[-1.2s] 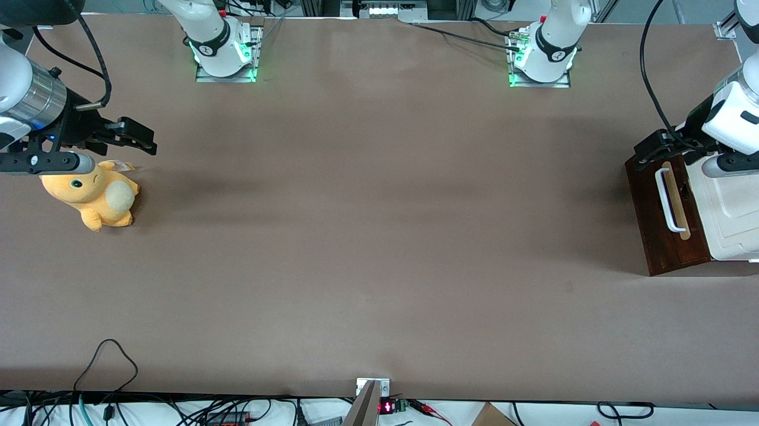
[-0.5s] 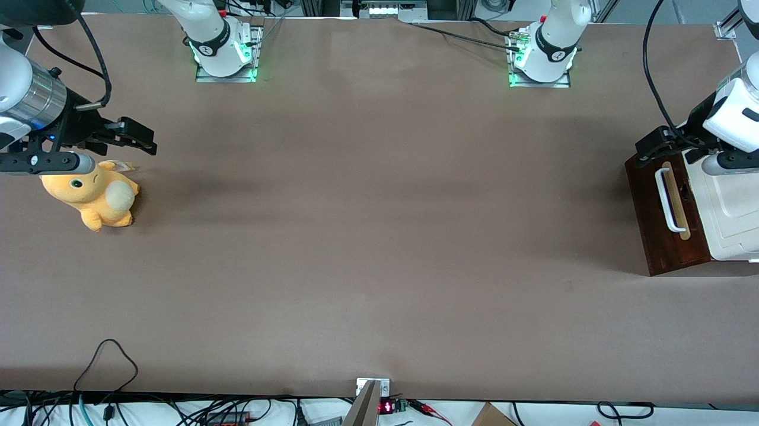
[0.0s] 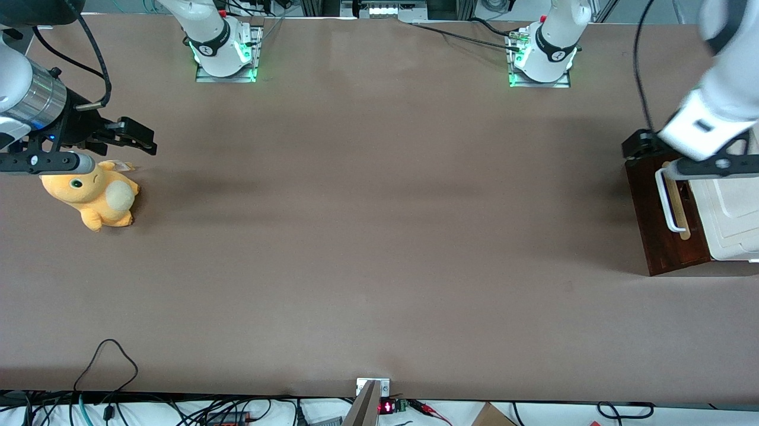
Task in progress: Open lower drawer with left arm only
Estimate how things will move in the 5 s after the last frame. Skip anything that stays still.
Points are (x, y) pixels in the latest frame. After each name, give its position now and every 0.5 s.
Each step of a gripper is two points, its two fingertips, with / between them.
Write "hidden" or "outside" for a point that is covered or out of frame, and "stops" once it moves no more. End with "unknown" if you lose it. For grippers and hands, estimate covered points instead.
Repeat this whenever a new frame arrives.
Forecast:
gripper: (630, 162)/(681, 160) (604, 176)/(649, 164) (603, 182)/(641, 170) (613, 183)/(650, 171) (639, 194)/(671, 188) (656, 197)/(686, 192) (664, 197)/(688, 193) (662, 198)/(684, 194) (663, 198)/(682, 195) stops

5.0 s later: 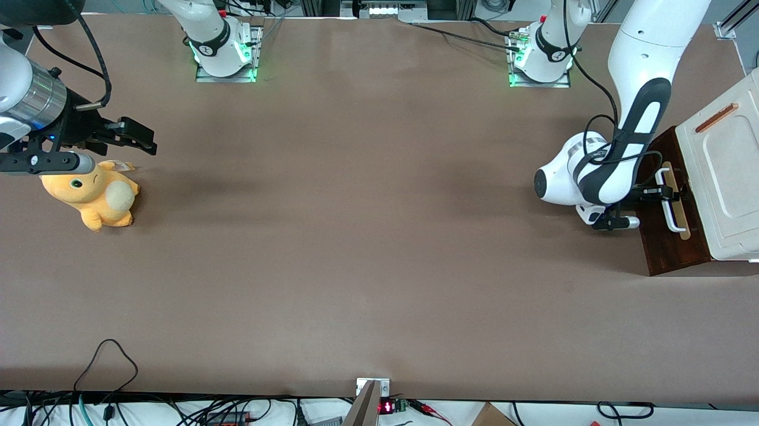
wooden drawer with white handle: (721, 201) (721, 201) (721, 201) (701, 202) (684, 203) (666, 204) (649, 205) stops
gripper: (666, 198)/(679, 197) (669, 199)/(676, 198) (669, 199)/(676, 198) (649, 201)/(656, 200) (612, 205)/(618, 204) (593, 206)/(601, 205) (578, 205)/(604, 201) (563, 197)/(603, 186) (611, 171)/(659, 164) (634, 153)/(683, 151) (636, 155)/(685, 155)

